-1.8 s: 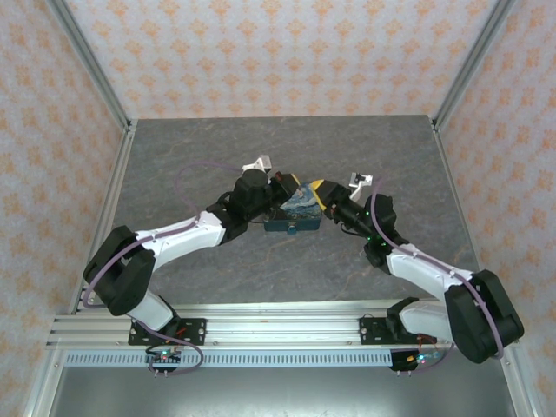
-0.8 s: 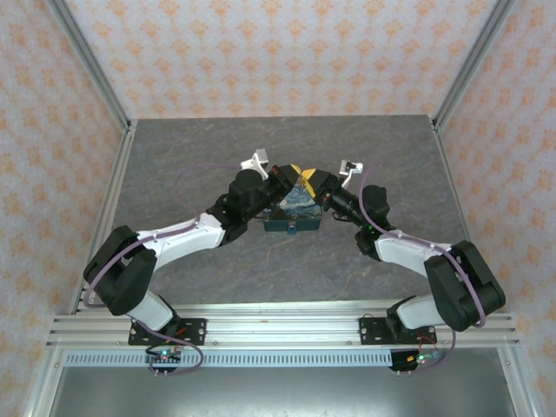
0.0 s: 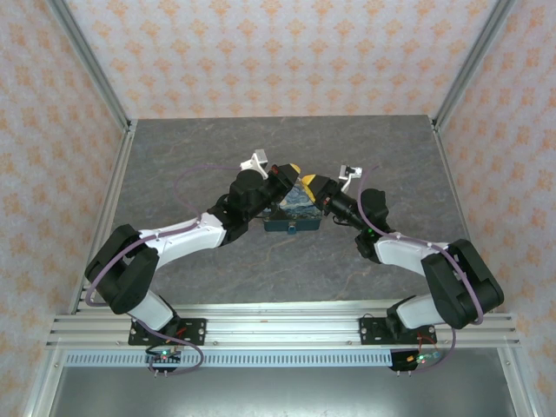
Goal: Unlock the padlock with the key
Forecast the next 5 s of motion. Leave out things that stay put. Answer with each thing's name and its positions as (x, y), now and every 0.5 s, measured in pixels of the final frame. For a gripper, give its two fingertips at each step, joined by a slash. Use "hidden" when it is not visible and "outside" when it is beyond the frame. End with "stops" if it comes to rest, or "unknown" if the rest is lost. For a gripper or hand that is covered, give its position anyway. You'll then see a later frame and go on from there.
robot's left gripper: (298, 168)/(298, 168) (297, 168)/(297, 168) (297, 168)/(297, 168) (297, 168)/(297, 168) (295, 168)/(295, 168) (295, 171)/(296, 169) (288, 177)/(295, 166) (293, 183)/(298, 176) (299, 182)/(302, 179) stops
robot's right gripper: (304, 179)/(304, 182) (300, 181)/(300, 184) (302, 179)/(302, 182) (302, 179)/(302, 181) (301, 177)/(301, 178) (304, 181)/(304, 181) (306, 186)/(306, 186) (307, 186)/(307, 186) (307, 186)/(307, 186) (308, 184)/(308, 189) (317, 179)/(318, 186)

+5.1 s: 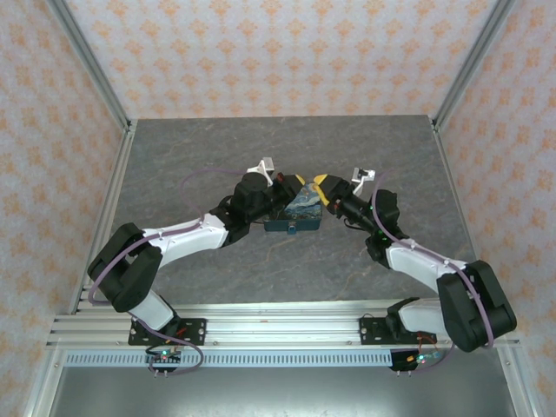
robot's left gripper: (303, 181)/(303, 181) (304, 178)/(304, 178) (305, 177)/(305, 177) (305, 178)/(305, 178) (304, 177)/(304, 177) (301, 182)/(301, 182) (288, 188)/(298, 176) (250, 211)/(278, 201) (260, 236)/(283, 235) (273, 238)/(292, 239) (281, 227)/(299, 229)
robot's right gripper: (316, 179)/(317, 186) (306, 182)/(308, 189) (306, 184)/(307, 188) (306, 187)/(307, 188) (307, 188)/(307, 188) (308, 190)/(308, 190) (313, 187)/(313, 187) (313, 188)/(313, 188) (311, 194)/(311, 194) (310, 197)/(310, 197) (307, 184)/(307, 184)

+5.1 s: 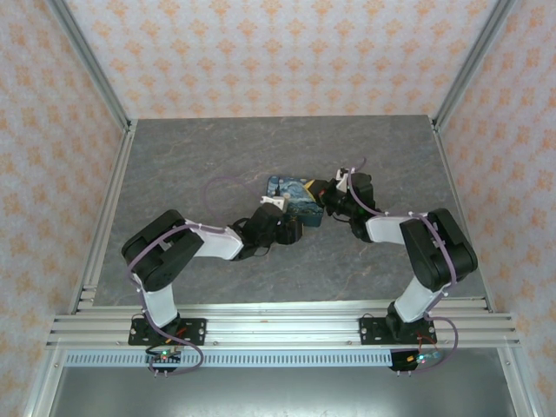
small silver key: (303, 185) (305, 186) (306, 187) (306, 187) (306, 187) (306, 187) (306, 187) (306, 187) (306, 187) (306, 187) (310, 203)
robot's left gripper: (282, 225)/(299, 226) (292, 220)/(308, 223) (297, 218)/(311, 218) (298, 217)/(308, 215) (299, 216)/(310, 212) (300, 217)/(309, 214) (300, 217)/(309, 213) (299, 218)/(308, 213) (298, 218)/(305, 215) (299, 216)/(301, 215) (292, 215)/(293, 215)

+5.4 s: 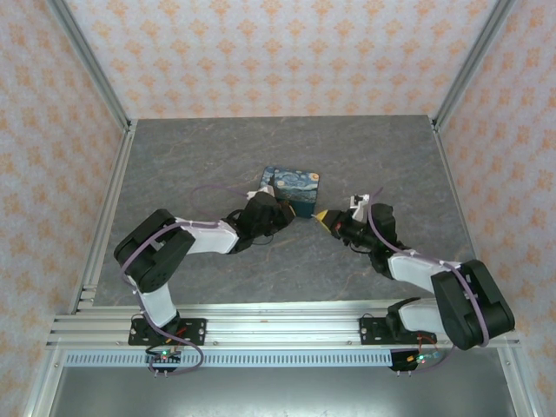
small silver key: (314, 215) (312, 225) (309, 224) (307, 219) (307, 218) (306, 215) (305, 212) stops
robot's left gripper: (290, 213)/(291, 212) (292, 211)/(293, 210) (292, 206)/(293, 206) (297, 209)/(298, 208) stops
robot's right gripper: (319, 216)/(319, 216) (317, 228)/(317, 228) (314, 225)/(314, 225) (313, 219)/(313, 219) (313, 219)/(313, 219) (311, 212)/(311, 212) stops

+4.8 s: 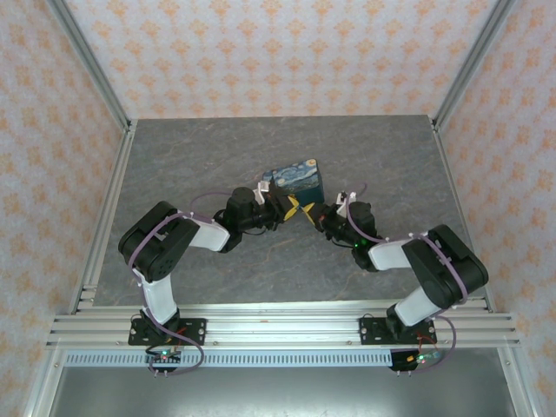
blue Starry Night tin box: (294, 186) (299, 190) (300, 193) (301, 195) (301, 195) (301, 195) (301, 195) (300, 194) (299, 193) stops
robot's right gripper: (306, 208)/(306, 208) (312, 216)/(312, 216) (313, 219)/(313, 219) (311, 213)/(311, 213) (309, 211)/(309, 211) (310, 211)/(310, 211) (310, 211)/(310, 211) (310, 211)/(310, 211) (309, 210)/(309, 210) (307, 207)/(307, 207) (308, 205)/(308, 205)

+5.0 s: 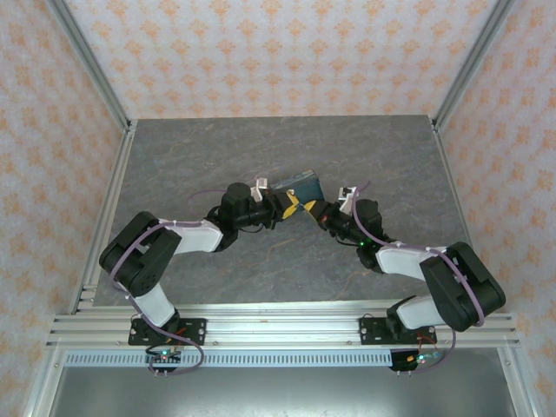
blue Starry Night tin box: (295, 193) (293, 192) (292, 190) (291, 189) (291, 189) (290, 188) (288, 186) (287, 185) (285, 184) stops
small silver key: (301, 205) (300, 203) (299, 200) (299, 198) (298, 195) (298, 193) (296, 191) (295, 189) stops
small metal padlock: (292, 195) (290, 193) (289, 190) (289, 189) (288, 188) (288, 187) (286, 185) (284, 184) stops
robot's left gripper: (297, 205)/(298, 203) (296, 203)/(296, 202) (295, 200)/(295, 199) (295, 198)/(295, 197) (294, 196)/(295, 195) (295, 195)/(295, 194) (293, 193)/(293, 192) (291, 191)/(291, 189) stops
robot's right gripper: (308, 205)/(308, 205) (305, 205)/(305, 205) (304, 200)/(304, 201) (304, 198)/(304, 198) (304, 195)/(304, 195) (304, 191)/(304, 191) (301, 190)/(301, 190) (297, 185)/(297, 185) stops

